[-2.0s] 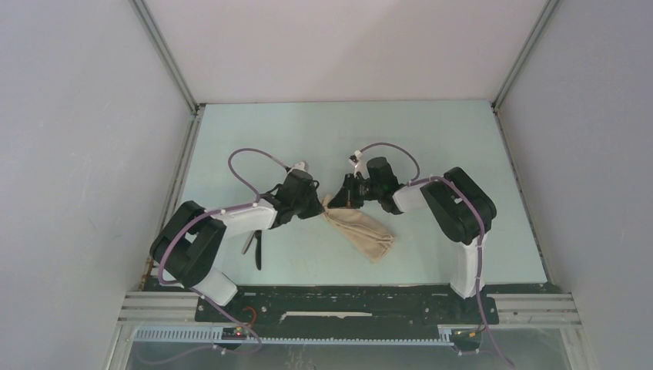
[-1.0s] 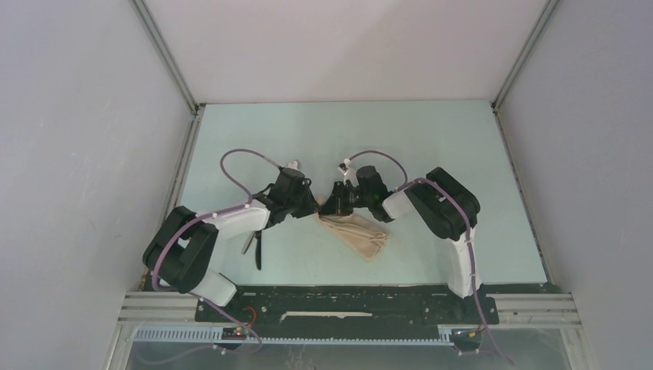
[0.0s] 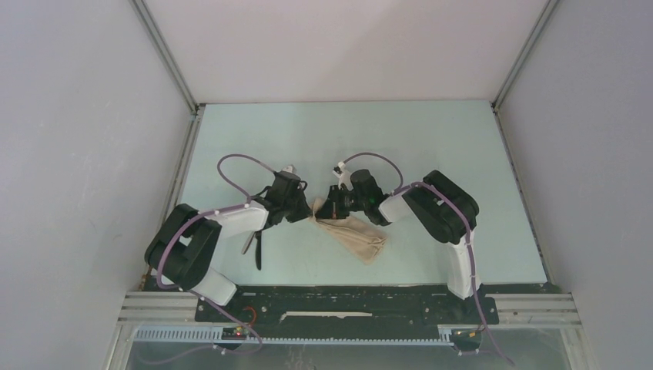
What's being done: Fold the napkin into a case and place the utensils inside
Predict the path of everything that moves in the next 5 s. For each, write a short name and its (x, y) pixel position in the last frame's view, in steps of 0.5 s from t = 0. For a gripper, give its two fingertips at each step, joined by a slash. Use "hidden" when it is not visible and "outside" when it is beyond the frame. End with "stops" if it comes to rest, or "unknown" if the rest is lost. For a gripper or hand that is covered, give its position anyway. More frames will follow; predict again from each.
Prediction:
robot's right gripper: (314, 217)/(314, 217) (315, 216)/(315, 216) (315, 216)/(315, 216) (313, 216)/(313, 216) (315, 216)/(315, 216) (313, 218)/(313, 218) (300, 219)/(300, 219) (310, 215)/(311, 215) (310, 221)/(310, 221) (303, 223)/(303, 223) (300, 223)/(301, 223)

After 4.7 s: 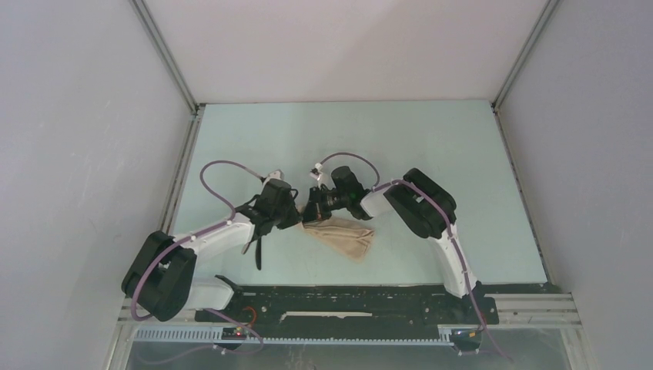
robot's right gripper: (297, 224)/(297, 224) (304, 225)/(305, 225) (306, 223)/(306, 223) (302, 222)/(302, 222) (311, 219)/(311, 219) (334, 229)/(345, 216) (341, 246)/(349, 230) (345, 239)/(349, 231) (341, 240)/(341, 240) (338, 251)/(338, 250) (331, 258)/(340, 248)

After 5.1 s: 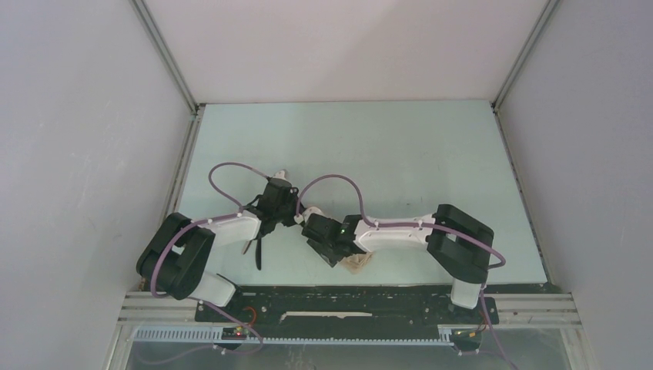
beige cloth napkin: (339, 239) (333, 238) (331, 237) (341, 234) (350, 234) (352, 234) (351, 234) (352, 234) (351, 234) (369, 207) (382, 187)
robot's left gripper: (309, 215)/(310, 215) (306, 215)/(309, 214) (274, 182)/(287, 175) (294, 199)/(307, 194) (339, 207)/(343, 205) (347, 201)/(350, 199) (340, 192)/(349, 187) (324, 193)/(337, 187) (308, 180)/(323, 175) (297, 185)/(313, 181) (298, 191)/(313, 188)
robot's right gripper: (331, 258)/(340, 248) (337, 249)/(337, 249) (330, 241)/(330, 241) (354, 236)/(354, 236) (354, 223)/(368, 223) (360, 262)/(369, 263) (350, 262)/(360, 262) (352, 251)/(367, 250) (338, 268)/(357, 270) (386, 169)/(402, 178) (371, 195)/(395, 196)

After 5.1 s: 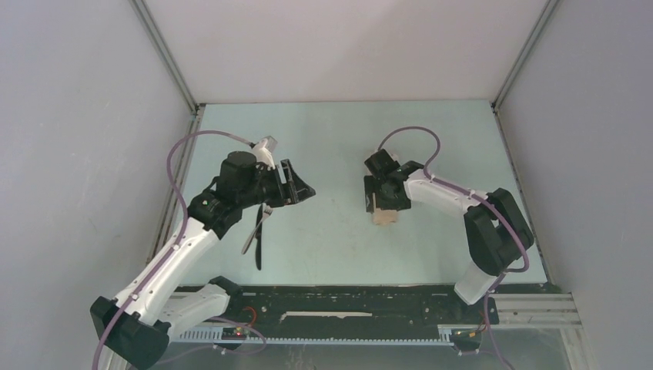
beige cloth napkin: (383, 187) (382, 186) (385, 174) (391, 156) (399, 148) stops
robot's left gripper: (298, 194)/(314, 191) (302, 198)/(317, 195) (302, 198)/(317, 195) (300, 199)/(316, 196) (287, 205)/(304, 201) (246, 211)/(268, 199) (248, 215)/(261, 214) (258, 212)/(270, 212) (265, 199)/(279, 200) (269, 203)/(275, 203) (269, 194)/(273, 194)
robot's right gripper: (374, 210)/(397, 208) (372, 218)/(394, 216) (381, 190)/(400, 193) (379, 172)/(398, 173) (402, 178)/(422, 176) (393, 162)/(419, 159) (355, 230)/(376, 218) (368, 221)/(389, 213) (365, 224)/(386, 216) (360, 227)/(380, 219) (323, 226)/(343, 223)

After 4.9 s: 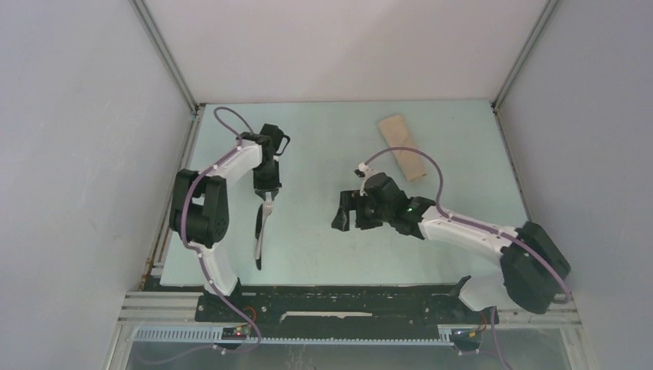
silver fork: (263, 224) (284, 221) (290, 220) (308, 216) (322, 217) (328, 220) (323, 218) (321, 220) (326, 212) (368, 155) (394, 116)
robot's left gripper: (268, 199)/(272, 198) (283, 194)/(286, 192) (286, 192)/(292, 190) (285, 191)/(303, 186) (309, 190)/(313, 191) (312, 192)/(312, 192) (305, 193)/(305, 193) (303, 195)/(303, 195) (303, 195)/(303, 195) (285, 179)/(302, 179) (297, 186)/(313, 186)
robot's right gripper: (333, 225)/(354, 222) (285, 231)/(302, 225) (288, 228)/(288, 228) (307, 229)/(307, 229) (320, 231)/(320, 231) (312, 221)/(322, 214) (312, 211)/(318, 205) (313, 218)/(318, 213) (315, 215)/(315, 214) (369, 159)/(369, 159) (392, 106)/(392, 106)

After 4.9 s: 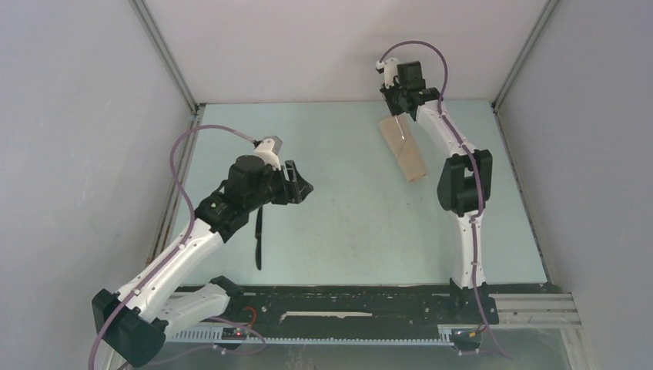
silver fork: (394, 116) (394, 120) (395, 124) (396, 129) (399, 132) (401, 134) (405, 139) (406, 140) (407, 141) (407, 142) hidden
robot's left gripper: (295, 186)/(312, 186) (300, 186)/(316, 186) (301, 185)/(317, 186) (302, 188)/(317, 189) (303, 189)/(318, 189) (303, 191)/(318, 191) (305, 191)/(320, 191) (305, 191)/(320, 191) (306, 192)/(320, 192) (305, 193)/(320, 193) (256, 210)/(272, 202)
robot's right gripper: (391, 107)/(391, 107) (390, 113)/(390, 113) (391, 118)/(391, 118) (393, 125)/(393, 125) (399, 132)/(399, 132) (402, 135)/(402, 135) (407, 140)/(407, 140) (409, 142)/(409, 142) (411, 144)/(411, 144) (409, 145)/(413, 143) (371, 164)/(385, 160)

